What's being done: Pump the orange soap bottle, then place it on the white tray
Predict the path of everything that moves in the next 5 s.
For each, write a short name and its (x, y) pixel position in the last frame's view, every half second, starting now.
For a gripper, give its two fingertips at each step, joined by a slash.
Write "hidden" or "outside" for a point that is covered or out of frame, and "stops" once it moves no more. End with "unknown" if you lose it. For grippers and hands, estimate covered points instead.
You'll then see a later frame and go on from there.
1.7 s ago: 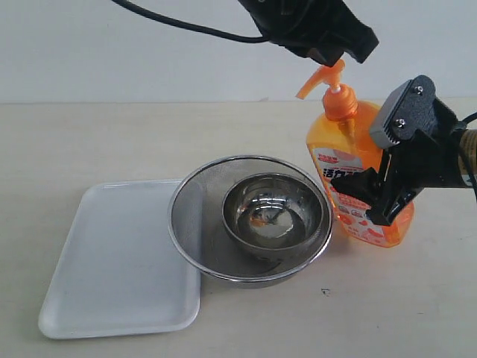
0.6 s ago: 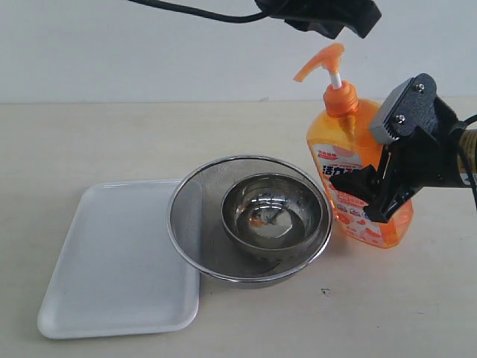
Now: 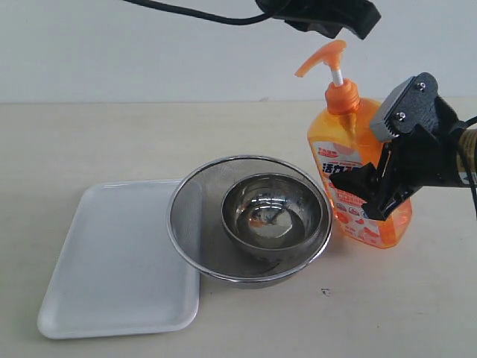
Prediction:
robot's left gripper: (340, 27)/(343, 29) (337, 38)/(340, 40) (338, 45)/(341, 47) (339, 55)/(342, 57) (340, 60)/(343, 62) (339, 73)/(342, 74) (340, 74)/(344, 75) (345, 81)/(348, 82) (349, 81)/(352, 82) (349, 79)/(352, 80) (335, 73)/(338, 74)

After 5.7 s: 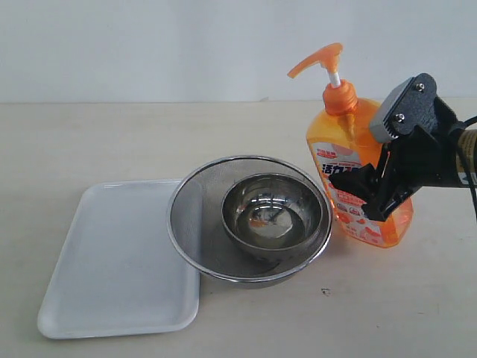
orange soap pump bottle: (358, 160) (357, 160) (357, 160) (359, 160) (359, 160) (363, 146) (370, 122) (377, 99) (375, 71) (357, 54) (333, 52)
robot's right gripper: (331, 180)/(355, 146) (331, 180)/(355, 145) (331, 180)/(355, 145) (331, 176)/(357, 144) (331, 175)/(358, 144) (332, 172)/(361, 143) (338, 162)/(367, 134) (340, 123)/(373, 94) (351, 76)/(392, 50) (331, 44)/(370, 28) (308, 47)/(343, 25)

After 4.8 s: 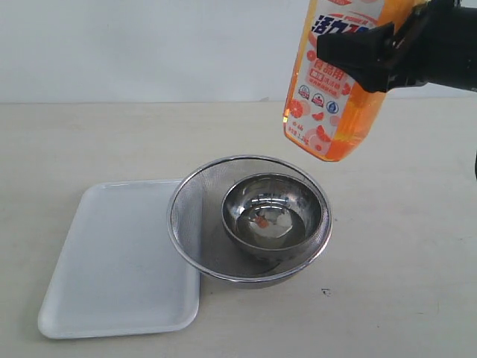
orange soap pump bottle: (347, 51) (311, 55) (274, 59) (235, 64) (167, 75) (101, 87) (69, 109) (51, 137) (61, 155) (75, 163) (77, 159)
robot's right gripper: (319, 41)/(355, 21) (265, 66)/(300, 37) (220, 61)/(257, 27) (207, 57)/(244, 26) (143, 68)/(181, 34) (69, 86)/(111, 51) outside/(42, 76) (4, 146)/(43, 106) (27, 171)/(61, 130) (44, 180)/(76, 141) (48, 175)/(80, 137)

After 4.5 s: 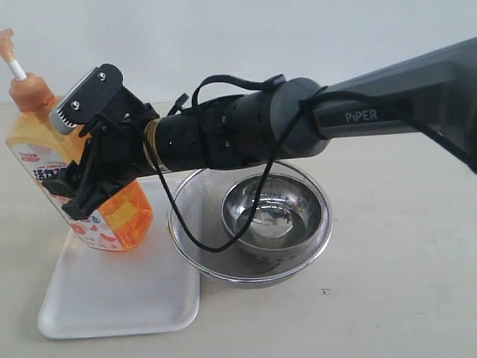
orange soap pump bottle: (75, 163) (77, 159) (80, 159) (82, 161) (87, 162) (88, 167) (87, 171) stops
robot's right gripper: (44, 180)/(76, 141) (48, 175)/(80, 137) (53, 175)/(84, 137) (51, 174)/(85, 139) (56, 173)/(93, 141) (36, 167)/(93, 126) (31, 151)/(88, 103) (28, 147)/(84, 92) (39, 104)/(98, 55) (116, 77)/(127, 69) (123, 72)/(124, 72)

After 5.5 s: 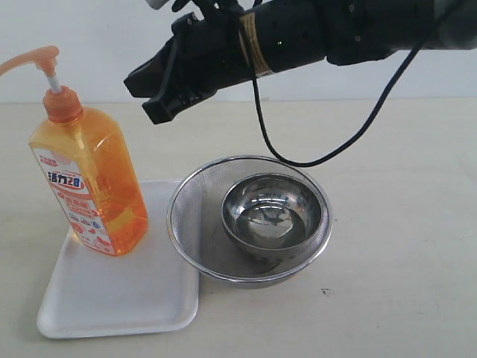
robot's right gripper: (125, 86)/(125, 86) (116, 74)/(116, 74) (133, 84)/(133, 84) (134, 85)/(134, 85) (132, 86)/(132, 86) (128, 89)/(129, 89) (129, 88)/(129, 88) (132, 86)/(132, 86) (128, 89)/(128, 89) (126, 90)/(127, 90) (123, 93)/(123, 93)

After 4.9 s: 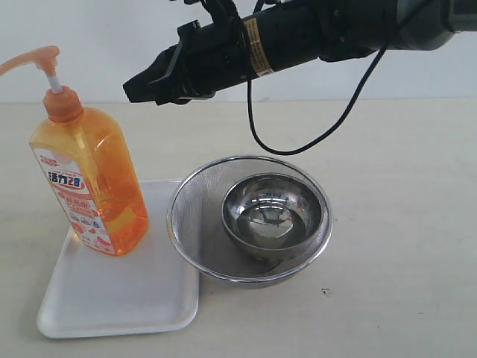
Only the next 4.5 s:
orange soap pump bottle: (87, 171) (87, 171) (87, 171) (87, 171) (87, 171) (87, 171) (87, 171) (89, 169) (81, 165) (82, 163)
robot's left gripper: outside outside outside outside outside outside (20, 185)/(23, 186) (44, 172)/(47, 173) (43, 174)/(46, 175) (29, 165)/(32, 166)
robot's right gripper: (124, 92)/(124, 92) (121, 94)/(121, 94) (118, 97)/(118, 97) (115, 100)/(115, 100) (141, 85)/(141, 85) (153, 123)/(153, 122) (139, 114)/(140, 114) (126, 125)/(126, 124) (111, 146)/(111, 146) (146, 124)/(146, 124)

